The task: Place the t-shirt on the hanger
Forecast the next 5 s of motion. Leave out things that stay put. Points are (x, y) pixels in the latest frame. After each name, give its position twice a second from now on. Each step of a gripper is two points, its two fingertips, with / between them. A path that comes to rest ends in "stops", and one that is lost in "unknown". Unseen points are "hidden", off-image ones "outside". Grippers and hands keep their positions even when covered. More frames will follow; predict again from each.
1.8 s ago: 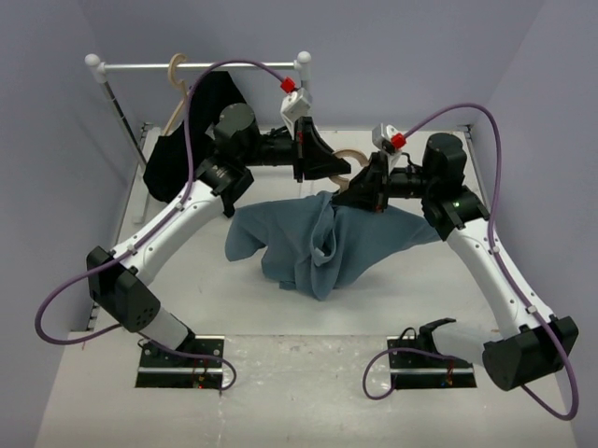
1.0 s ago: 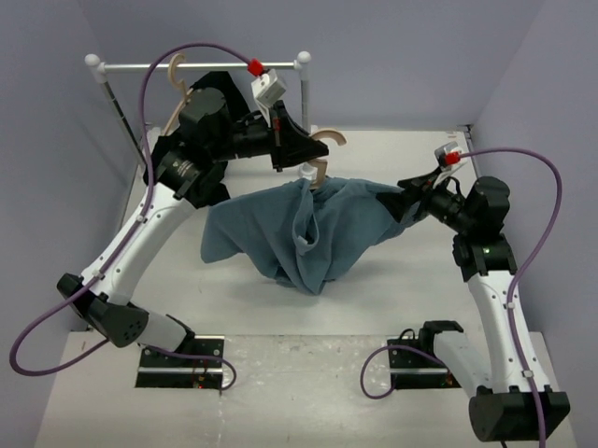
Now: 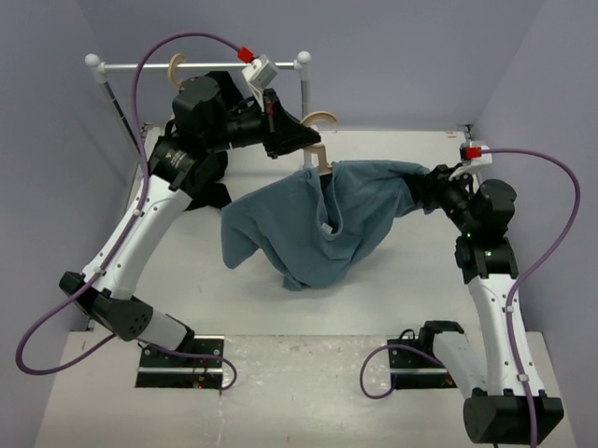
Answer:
blue t-shirt: (314, 219) (317, 212) (320, 205) (324, 197) (327, 190) (333, 185) (329, 186) (309, 195) (293, 208) (284, 228) (285, 231)
beige hanger: (321, 174) (324, 166) (326, 158) (328, 150) (331, 141) (332, 134) (325, 133) (306, 140) (293, 153) (289, 175) (289, 180)
robot's left gripper: (318, 134)/(318, 134) (311, 128)/(311, 128) (305, 123)/(305, 124) (294, 109)/(295, 109) (306, 95)/(306, 95) (326, 95)/(326, 95) (318, 86)/(319, 86) (316, 69)/(317, 69) (288, 116)/(289, 116) (283, 131)/(283, 131) (284, 136)/(284, 136)
robot's right gripper: (409, 176)/(418, 175) (406, 174)/(434, 173) (412, 176)/(435, 173) (411, 181)/(440, 177) (342, 220)/(359, 200) (273, 242)/(304, 231) (283, 233)/(284, 233) (247, 289)/(270, 279) (359, 185)/(391, 179) (363, 199)/(391, 183) (388, 176)/(389, 176)

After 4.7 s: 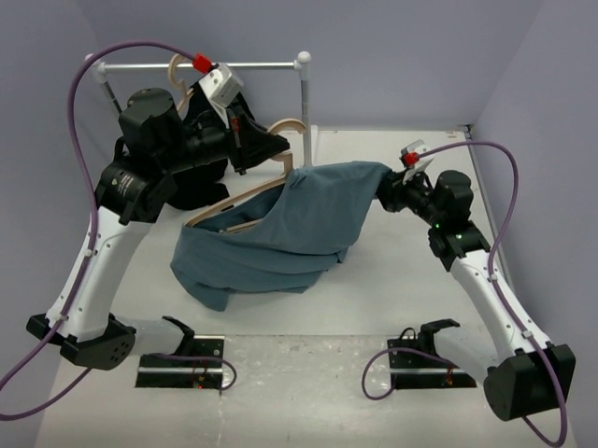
blue t-shirt: (280, 235) (288, 229) (295, 222) (296, 215) (305, 205) (305, 199) (303, 197) (301, 201) (294, 207) (287, 213) (279, 220)
beige hanger: (288, 184) (290, 177) (292, 171) (301, 160) (310, 150) (305, 143) (303, 141) (300, 144) (297, 150) (292, 157) (284, 166)
robot's left gripper: (288, 142)/(288, 142) (281, 129)/(281, 129) (289, 129)/(289, 129) (291, 110)/(291, 110) (306, 104)/(307, 104) (294, 98)/(295, 98) (294, 97)/(294, 97) (288, 103)/(289, 103) (292, 107)/(292, 107) (289, 125)/(289, 125) (277, 123)/(277, 123)
robot's right gripper: (372, 184)/(381, 178) (423, 175)/(423, 175) (417, 179)/(426, 180) (377, 206)/(397, 190) (256, 257)/(279, 242) (249, 246)/(267, 240) (257, 237)/(258, 237) (261, 228)/(261, 227) (253, 221)/(273, 215) (369, 156)/(400, 152) (362, 194)/(383, 183)

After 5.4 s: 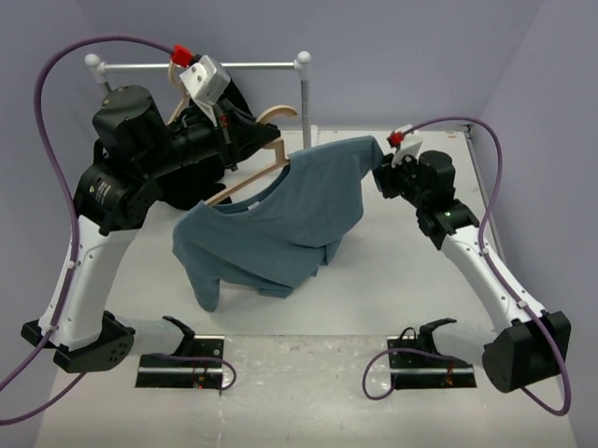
blue t-shirt: (280, 223) (279, 217) (283, 212) (275, 198) (245, 211) (242, 209) (245, 185) (246, 177) (248, 174) (249, 175) (244, 174)
beige hanger: (284, 170) (281, 160) (284, 154) (266, 138) (231, 140) (224, 128) (227, 106) (231, 103) stops
robot's left gripper: (278, 128)/(278, 129) (271, 113)/(271, 113) (278, 111)/(278, 111) (271, 95)/(271, 96) (195, 103)/(195, 103) (234, 107)/(234, 107) (210, 49)/(210, 49) (225, 72)/(225, 72) (228, 70)/(228, 70) (225, 76)/(236, 75) (185, 124)/(222, 120)
robot's right gripper: (376, 172)/(376, 171) (401, 172)/(401, 172) (415, 175)/(416, 175) (419, 174)/(434, 178) (428, 146)/(462, 150) (413, 157)/(442, 160) (407, 158)/(434, 162) (402, 161)/(429, 164) (397, 164)/(424, 166) (393, 167)/(418, 169) (395, 170)/(423, 172)

